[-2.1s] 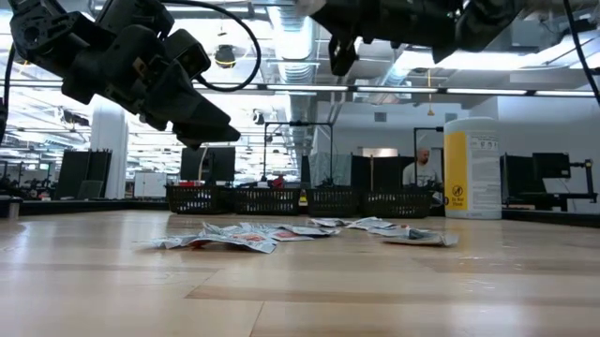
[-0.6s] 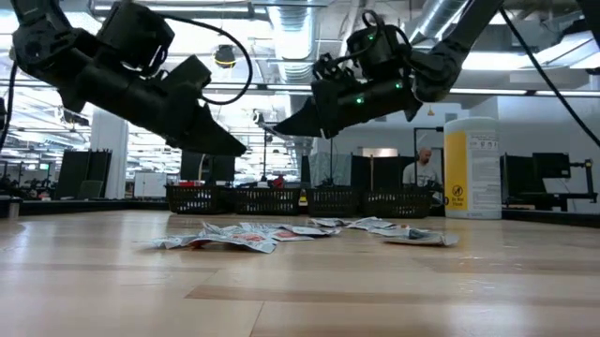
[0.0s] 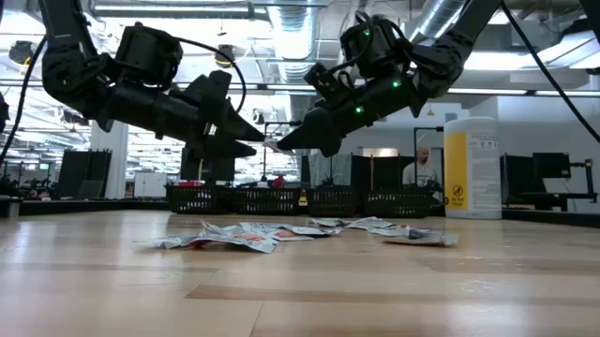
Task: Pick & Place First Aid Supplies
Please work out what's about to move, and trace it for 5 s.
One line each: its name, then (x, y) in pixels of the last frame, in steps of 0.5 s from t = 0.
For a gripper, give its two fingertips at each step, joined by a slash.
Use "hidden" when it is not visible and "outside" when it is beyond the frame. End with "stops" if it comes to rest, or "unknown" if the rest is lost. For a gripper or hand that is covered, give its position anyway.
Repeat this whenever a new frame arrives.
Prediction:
small white first aid packet: (277, 147) (276, 153) (288, 194) (295, 216) (295, 216) (295, 216) (295, 216) (295, 216) (298, 217) (298, 203) (286, 150)
robot's left gripper: (257, 151)/(265, 137) (267, 162)/(275, 150) (271, 156)/(271, 156) (270, 158)/(270, 158) (286, 186)/(286, 187) (294, 184)/(297, 185) (290, 193)/(293, 192) (287, 195)/(291, 195) (292, 223)/(296, 224) (292, 219)/(293, 219) (283, 140)/(283, 140)
robot's right gripper: (278, 146)/(278, 146) (276, 147)/(276, 146) (278, 153)/(281, 149) (286, 170)/(289, 162) (323, 211)/(321, 201) (330, 216)/(327, 206) stops

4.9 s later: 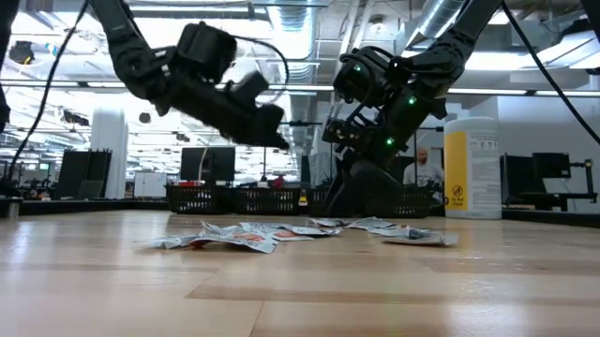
small white first aid packet: (290, 148) (269, 156) hidden hidden hidden hidden hidden hidden hidden hidden hidden
small white first aid packet: (311, 230) (311, 230) (311, 230) (311, 230) (311, 230) (311, 231) (311, 231) (311, 228) (295, 204) (269, 168) (262, 150)
robot's left gripper: (288, 149)/(288, 149) (269, 154)/(270, 154) (261, 173)/(263, 173) (260, 165)/(266, 165) (256, 136)/(256, 131) (234, 150)/(233, 144) (238, 140)/(238, 133) (238, 140)/(238, 133) (239, 137)/(239, 130) (241, 139)/(242, 130) (251, 153)/(254, 146)
robot's right gripper: (328, 215)/(325, 206) (323, 212)/(320, 203) (323, 212)/(320, 203) (323, 210)/(320, 201) (301, 155)/(295, 152) (305, 162)/(295, 161) (317, 236)/(306, 233) (323, 246)/(319, 244) (311, 225)/(311, 224) (279, 169)/(279, 169) (271, 151)/(271, 151)

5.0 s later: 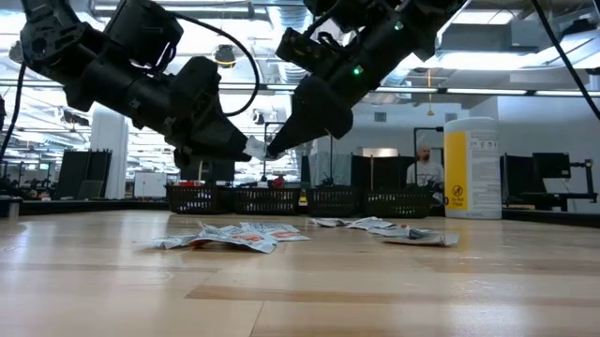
robot's left gripper: (251, 153)/(254, 146) (252, 146)/(253, 137) (252, 153)/(254, 145) (255, 144)/(255, 144) (255, 145)/(255, 144) (262, 146)/(263, 146) (261, 145)/(262, 145) (265, 166)/(266, 166) (261, 165)/(265, 163) (262, 165)/(267, 162) (286, 157)/(287, 151)
robot's right gripper: (271, 151)/(271, 151) (275, 153)/(275, 153) (267, 145)/(267, 145) (264, 142)/(264, 142) (268, 149)/(270, 146) (300, 185)/(303, 178) (306, 196)/(309, 188) (305, 195)/(308, 187) (305, 195)/(308, 187) (305, 195)/(308, 187) (275, 197)/(275, 194)

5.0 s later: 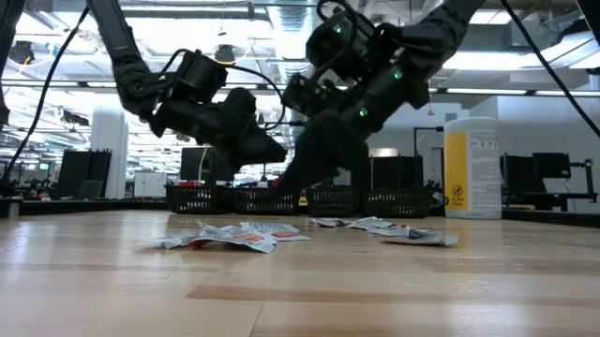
small white first aid packet: (268, 227) (265, 227) (270, 225) (277, 194) (277, 154) (280, 154) (273, 145) (271, 142) (271, 140) (265, 140) (261, 151)
robot's left gripper: (286, 157)/(287, 151) (265, 150)/(264, 143) (262, 139)/(260, 133) (261, 144)/(259, 137) (257, 144)/(256, 134) (255, 154)/(256, 146) (263, 145)/(265, 137) (266, 158)/(266, 157) (269, 153)/(269, 153) (270, 155)/(270, 155) (262, 173)/(262, 173)
robot's right gripper: (275, 197)/(275, 194) (276, 231)/(274, 226) (281, 264)/(280, 262) (273, 177)/(273, 177) (284, 158)/(284, 157) (288, 160)/(288, 160) (273, 141)/(273, 141) (273, 141)/(273, 141) (288, 160)/(289, 155) (303, 178)/(308, 171) (302, 177)/(307, 170)

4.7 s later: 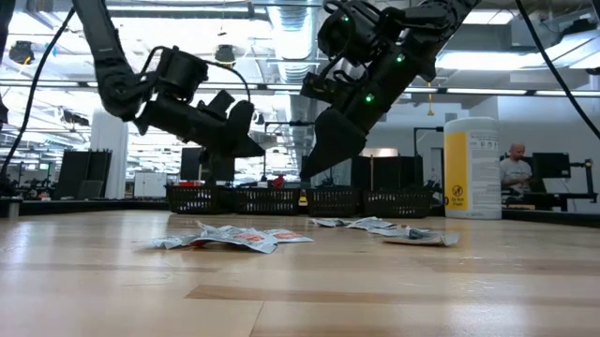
small white first aid packet: (261, 141) (262, 157) (262, 166) (262, 166) hidden hidden hidden hidden hidden hidden hidden
robot's left gripper: (265, 154)/(265, 154) (263, 179)/(264, 179) (264, 178)/(264, 177) (263, 178)/(263, 178) (261, 179)/(266, 177) (259, 180)/(266, 178) (283, 173)/(286, 170) (234, 202)/(230, 197) (175, 159)/(156, 151) (175, 161)/(157, 153) (179, 149)/(157, 148)
robot's right gripper: (303, 177)/(308, 171) (302, 177)/(307, 170) (302, 177)/(307, 171) (302, 177)/(307, 171) (302, 177)/(307, 171) (302, 177)/(307, 171) (302, 177)/(307, 171) (300, 176)/(301, 175) (294, 171)/(295, 170) (277, 143)/(273, 148) (292, 155)/(280, 155)

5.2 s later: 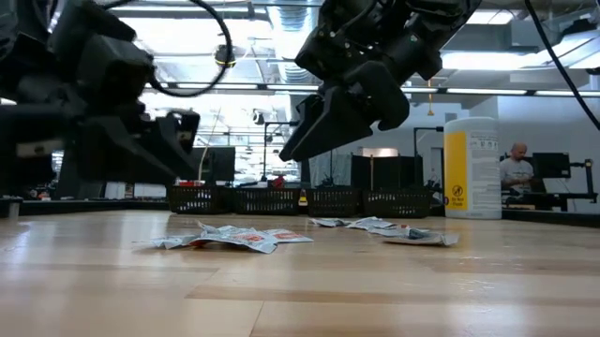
small white first aid packet: (222, 231) (222, 231) (222, 231) (222, 231) (222, 230) (222, 227) (239, 172) (253, 148) (262, 175) (265, 213) (265, 213)
white packet with orange print: (236, 242) (236, 242) (236, 242) (239, 242) (242, 241) (248, 241) (253, 241) stops
white packet with orange print: (249, 234) (249, 234) (249, 234) (251, 234) (255, 233) (262, 228) (281, 225) (290, 236) stops
robot's left gripper: (192, 163)/(171, 166) (207, 189)/(186, 196) (208, 203)/(188, 210) (210, 204)/(190, 211) (213, 215)/(194, 222) (204, 219)/(204, 219) (220, 154)/(220, 154) (249, 143)/(249, 144) (258, 127)/(258, 128) (255, 129)/(258, 129) (266, 149)/(268, 149)

